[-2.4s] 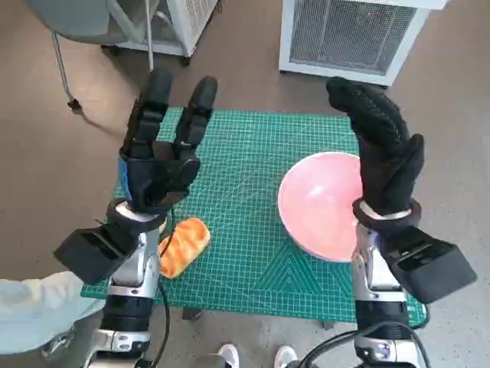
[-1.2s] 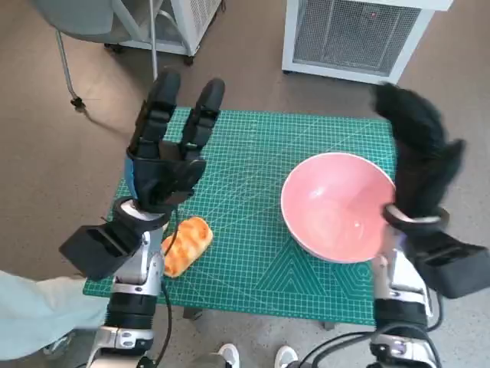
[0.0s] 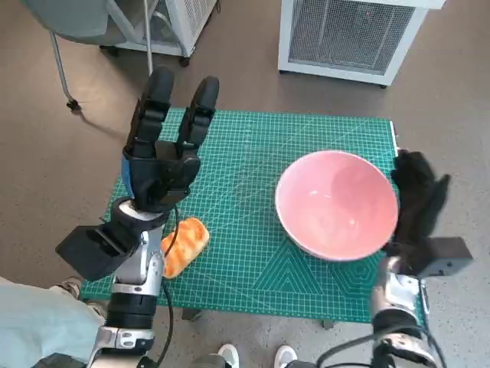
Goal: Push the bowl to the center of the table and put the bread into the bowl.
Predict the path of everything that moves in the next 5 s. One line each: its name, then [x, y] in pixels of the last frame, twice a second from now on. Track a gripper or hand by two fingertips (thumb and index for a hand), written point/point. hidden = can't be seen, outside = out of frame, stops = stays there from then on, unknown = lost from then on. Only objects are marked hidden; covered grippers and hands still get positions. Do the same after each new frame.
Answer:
pink bowl: [337, 205] [316, 197] [294, 188] [280, 182] stops
left gripper: [194, 161]/[162, 69] [187, 162]/[154, 71] [180, 164]/[146, 73] [174, 165]/[139, 75] [170, 168]/[133, 78] [167, 168]/[129, 78] [176, 174]/[143, 84] [209, 214]/[202, 124] [204, 249]/[203, 161] [198, 273]/[201, 186] [191, 281]/[194, 199]
hand on the right: [447, 176]/[418, 153] [427, 159]/[395, 140] [408, 142]/[373, 126] [397, 127]/[358, 113] [408, 108]/[369, 91] [414, 105]/[365, 74] [415, 122]/[341, 68] [419, 131]/[335, 70] [414, 137]/[333, 80] [412, 139]/[331, 86] [410, 142]/[330, 87]

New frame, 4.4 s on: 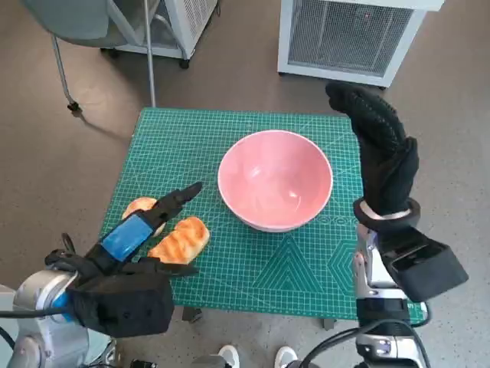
oblong bread loaf: [179, 247] [179, 247] [179, 247] [179, 247] [181, 244] [183, 235] [187, 236] [202, 198] [245, 163] [282, 149] [289, 163]
round bread bun: [145, 219] [145, 219] [145, 219] [145, 219] [142, 212] [142, 209] [142, 208] hidden hidden [142, 208] [142, 208]
left gripper: [199, 271]/[202, 183] [192, 281]/[196, 197] [186, 282]/[186, 205] [189, 278]/[187, 211] [193, 266]/[194, 205] [192, 254]/[201, 208] [194, 258]/[208, 215] [211, 225]/[223, 172] [251, 194]/[271, 137] [282, 180]/[312, 128] [283, 186]/[316, 135]
hand on the right: [412, 139]/[332, 86] [410, 141]/[330, 86] [408, 143]/[328, 90] [409, 143]/[328, 89] [411, 141]/[330, 86] [411, 143]/[330, 88] [410, 142]/[330, 86] [409, 142]/[330, 89] [411, 142]/[331, 89] [417, 143]/[336, 89] [422, 143]/[341, 89]

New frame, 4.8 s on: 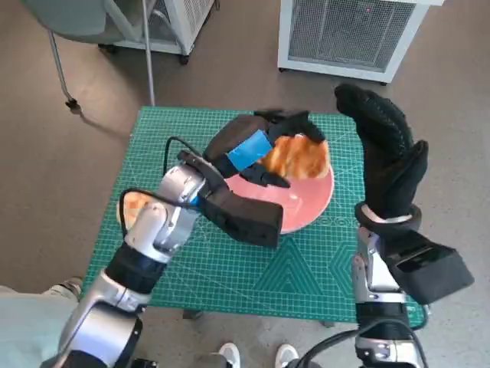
oblong bread loaf: [292, 157] [283, 173] [273, 188] [271, 195] stops
round bread bun: [142, 208] hidden hidden hidden [142, 208] [142, 208] [142, 208] [142, 208] [142, 208] [146, 200] [153, 181]
left gripper: [290, 185]/[323, 140] [271, 187]/[304, 128] [252, 189]/[285, 117] [190, 191]/[214, 110] [100, 192]/[108, 106] [95, 216]/[106, 138] [109, 232]/[125, 163] [125, 233]/[141, 168] [135, 230]/[151, 171] [145, 222]/[162, 169] [152, 203]/[173, 155]
hand on the right: [423, 143]/[341, 88] [422, 145]/[340, 89] [421, 147]/[340, 90] [418, 149]/[337, 92] [413, 151]/[333, 94] [411, 148]/[331, 94] [411, 145]/[331, 91] [414, 147]/[333, 91] stops

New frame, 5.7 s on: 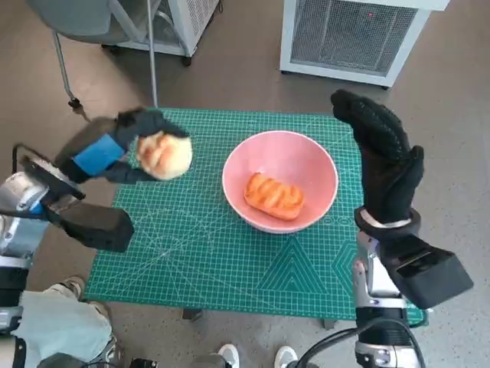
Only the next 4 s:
round bread bun: [164, 153] [224, 140] [280, 153] [280, 169] [284, 202] [276, 207] stops
left gripper: [162, 178]/[188, 135] [216, 166]/[251, 123] [267, 176]/[311, 142] [268, 190]/[313, 135] [274, 184]/[313, 107] [243, 149]/[244, 47] [190, 140]/[159, 35] [179, 149]/[145, 44] [184, 154]/[153, 50]
hand on the right: [418, 148]/[337, 94] [416, 149]/[335, 95] [420, 151]/[338, 95] [429, 157]/[346, 99] [430, 157]/[348, 98] [425, 153]/[343, 96] [419, 136]/[334, 78] [419, 124]/[333, 66] [417, 119]/[331, 61]

